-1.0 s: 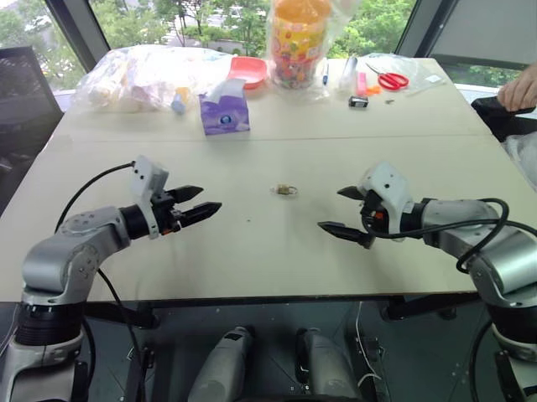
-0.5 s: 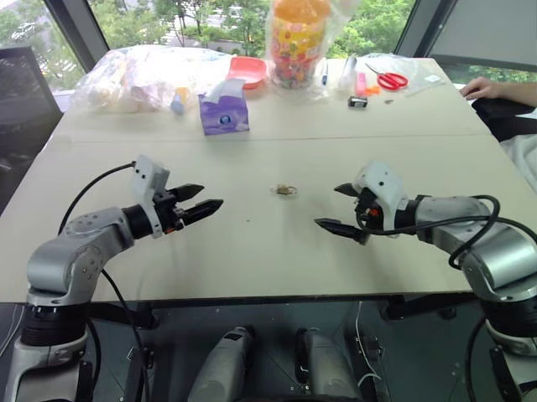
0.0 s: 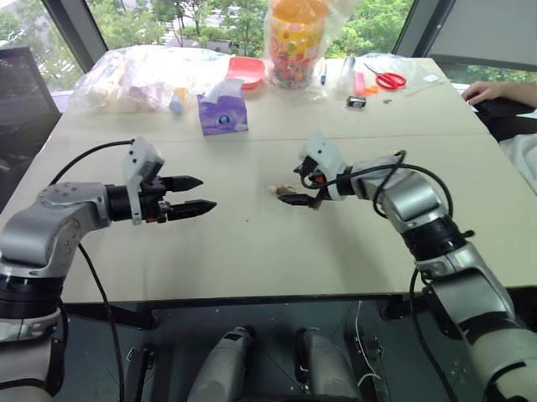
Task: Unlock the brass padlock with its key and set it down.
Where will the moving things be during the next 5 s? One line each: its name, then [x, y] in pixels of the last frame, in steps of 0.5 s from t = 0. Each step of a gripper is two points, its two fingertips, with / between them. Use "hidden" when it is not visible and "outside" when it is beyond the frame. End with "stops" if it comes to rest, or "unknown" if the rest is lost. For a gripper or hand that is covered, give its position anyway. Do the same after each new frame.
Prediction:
brass padlock: [286, 190] [280, 190] [274, 185] [265, 170] [255, 156] [251, 152] [253, 155] stops
small silver key: [274, 189] [268, 189] [261, 184] [251, 168] [241, 152] [237, 148] [239, 152] [240, 157] hidden hidden hidden
left gripper: [204, 183]/[217, 203] [207, 190]/[222, 211] [211, 184]/[225, 203] [222, 167]/[231, 180] [232, 151]/[237, 158] [237, 148]/[241, 151] [239, 152]/[242, 157] [240, 157]/[244, 162] [249, 152]/[251, 157] stops
right gripper: [294, 171]/[277, 197] [279, 181]/[268, 198] [270, 180]/[264, 188] [261, 164]/[256, 174] [251, 148]/[247, 159] [247, 143]/[244, 156] [248, 147]/[246, 160] [250, 151]/[248, 165] [251, 150]/[248, 164] [250, 148]/[248, 163] [253, 138]/[246, 172]

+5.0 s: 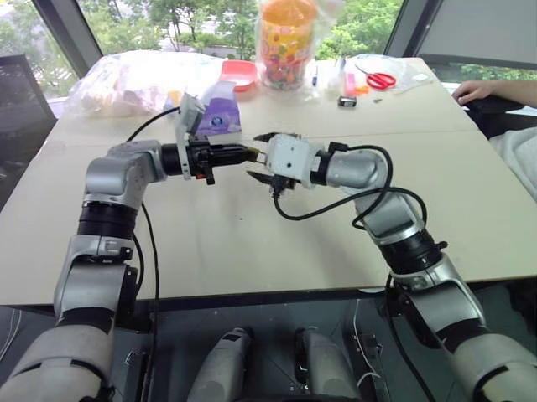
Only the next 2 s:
brass padlock: [256, 156] [257, 151] [255, 148] [262, 154] [292, 178]
left gripper: [251, 151]/[253, 155] [252, 147]/[254, 151] [251, 141]/[254, 146] [259, 148]/[262, 151] [289, 171]/[292, 173]
right gripper: [253, 138]/[246, 172] [300, 107]/[269, 143] [293, 115]/[265, 149] [302, 136]/[276, 170] [336, 203]/[315, 233]

